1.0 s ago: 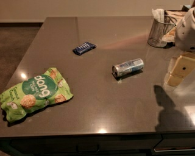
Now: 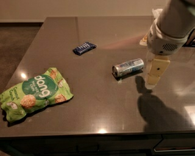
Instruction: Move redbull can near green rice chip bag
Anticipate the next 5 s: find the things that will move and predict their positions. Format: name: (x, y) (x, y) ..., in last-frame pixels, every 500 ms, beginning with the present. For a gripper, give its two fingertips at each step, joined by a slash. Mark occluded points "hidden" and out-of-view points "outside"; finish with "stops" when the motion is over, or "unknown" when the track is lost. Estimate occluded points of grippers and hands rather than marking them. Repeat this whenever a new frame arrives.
silver Red Bull can: (128, 68) (128, 68) (128, 68) (128, 68) (128, 69) (125, 70) (116, 73) (106, 77) (99, 79) (92, 80) (88, 82)
robot gripper: (149, 88)/(140, 44) (143, 85)/(133, 46) (142, 83)/(129, 48) (141, 84)/(127, 53) (136, 79)/(127, 59) (130, 76)/(125, 64) (121, 79)/(117, 67) (112, 82)/(108, 71) (103, 85)/(100, 73) (97, 86)/(94, 74) (93, 87)/(90, 76)

